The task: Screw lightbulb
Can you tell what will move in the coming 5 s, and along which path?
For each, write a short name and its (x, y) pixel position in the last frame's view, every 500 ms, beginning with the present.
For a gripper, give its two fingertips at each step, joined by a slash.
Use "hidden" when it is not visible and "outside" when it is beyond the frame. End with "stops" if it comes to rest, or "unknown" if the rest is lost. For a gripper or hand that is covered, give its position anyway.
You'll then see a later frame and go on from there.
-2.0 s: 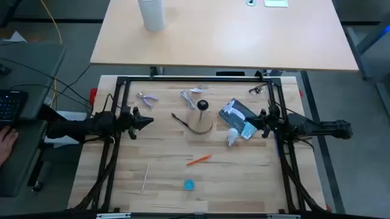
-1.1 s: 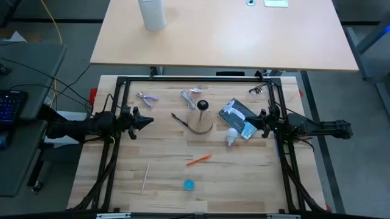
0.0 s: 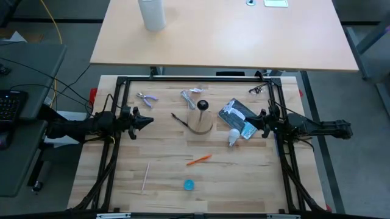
black pen: (180, 120) (180, 120) (180, 120) (180, 120) (180, 120) (180, 120) (180, 120) (180, 120) (180, 120) (178, 134) (178, 134)
robot's left gripper: (153, 120)/(153, 120) (153, 120)/(153, 120) (153, 120)/(153, 120) (153, 120)/(153, 120) (149, 111)/(149, 111) (144, 97)/(144, 97) (172, 104)/(175, 108) (183, 110)/(185, 111) (181, 120)/(181, 120) (167, 139)/(167, 139) (175, 133)/(175, 135)
robot's right gripper: (245, 118)/(245, 118) (245, 118)/(245, 118) (268, 101)/(268, 101) (253, 115)/(253, 109) (238, 105)/(240, 100) (235, 112)/(240, 110) (237, 131)/(244, 127) (245, 122)/(252, 119) (245, 121)/(253, 118) stops

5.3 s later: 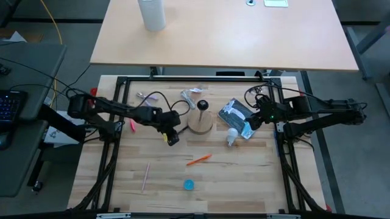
black pen: (178, 134) (179, 132) (172, 132) (160, 131) (159, 128) stops
robot's left gripper: (174, 131)/(177, 136) (177, 132)/(179, 136) (170, 137)/(170, 138) (156, 126)/(156, 126) (155, 118)/(158, 123) (178, 107)/(181, 113) (197, 121)/(198, 128) (199, 113)/(201, 119) (200, 113)/(203, 119) (201, 114)/(202, 116) (203, 115)/(203, 116)
robot's right gripper: (246, 119)/(253, 115) (246, 117)/(253, 113) (246, 117)/(253, 113) (246, 117)/(253, 113) (245, 119)/(253, 116) (237, 129)/(245, 125) (240, 127)/(247, 122) stops

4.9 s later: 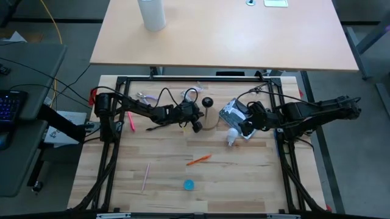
lamp with round wooden base and black socket: (206, 114) (206, 114) (206, 114) (206, 114) (202, 118) (196, 125) (193, 130) stops
bundled silver lamp cord with tag: (191, 96) (191, 96) (191, 96) (191, 96) (188, 99) (185, 104) (182, 108) stops
robot's left gripper: (203, 115)/(203, 115) (204, 118)/(205, 122) (205, 113)/(208, 119) (208, 114)/(211, 120) (208, 116)/(208, 117) (198, 127)/(199, 128) (195, 132)/(195, 134) stops
robot's right gripper: (238, 124)/(246, 120) (238, 124)/(246, 120) (238, 124)/(246, 119) (238, 123)/(245, 119) (238, 123)/(245, 119) (236, 123)/(244, 119) (233, 133)/(242, 132) (231, 136)/(241, 138) (232, 136)/(243, 137) (226, 136)/(240, 137) (227, 136)/(242, 139)

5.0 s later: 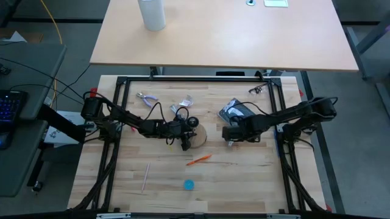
white light bulb: (231, 136) (231, 136) (231, 136) (232, 136) (232, 136) (220, 115) (206, 110) (195, 110) (192, 112) (193, 116) (190, 116)
robot's left gripper: (195, 131)/(196, 134) (195, 131)/(196, 136) (188, 128)/(191, 135) (186, 128)/(188, 135) (185, 129)/(187, 136) (174, 103)/(178, 109) (174, 95)/(176, 98) (173, 97)/(175, 101) (171, 97)/(172, 102) (169, 93)/(171, 97) (169, 94)/(171, 98)
robot's right gripper: (227, 136)/(242, 139) (227, 136)/(241, 138) (226, 134)/(240, 136) (223, 135)/(237, 136) (225, 136)/(234, 136) (214, 113)/(222, 112) (200, 111)/(204, 103) (187, 115)/(191, 105) (185, 115)/(191, 105) (187, 117)/(193, 107) (184, 119)/(190, 110)

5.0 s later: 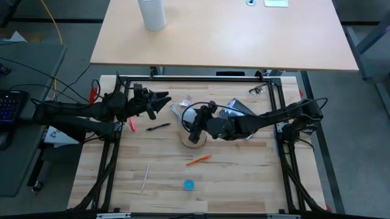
robot's left gripper: (169, 94)/(171, 98) (174, 99)/(176, 105) (180, 100)/(182, 107) (193, 108)/(193, 108) (190, 110)/(190, 110) (191, 112)/(191, 112) (190, 114)/(190, 114) (190, 114)/(190, 114) (191, 114)/(191, 114) (192, 113)/(192, 113) (195, 114)/(195, 114)
robot's right gripper: (184, 119)/(190, 110) (185, 119)/(192, 110) (185, 119)/(192, 110) (184, 121)/(191, 111) (185, 122)/(191, 112) (185, 121)/(191, 112) (185, 121)/(191, 112) (185, 122)/(191, 112) (184, 123)/(192, 110) (187, 121)/(196, 106) (197, 110)/(206, 95)

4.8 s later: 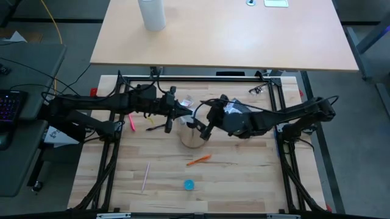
robot's left gripper: (192, 113)/(192, 113) (196, 114)/(196, 114) (196, 112)/(196, 112) (196, 110)/(196, 110) (190, 105)/(190, 105) (177, 112)/(177, 112) (179, 112)/(179, 112) (181, 113)/(181, 113) (185, 114)/(185, 114) (189, 113)/(189, 113) (190, 115)/(190, 115)
robot's right gripper: (192, 115)/(201, 101) (201, 107)/(210, 92) (201, 107)/(211, 93) (201, 107)/(211, 93) (201, 107)/(211, 93) (199, 110)/(208, 95) (195, 122)/(199, 108) (192, 125)/(195, 111) stops

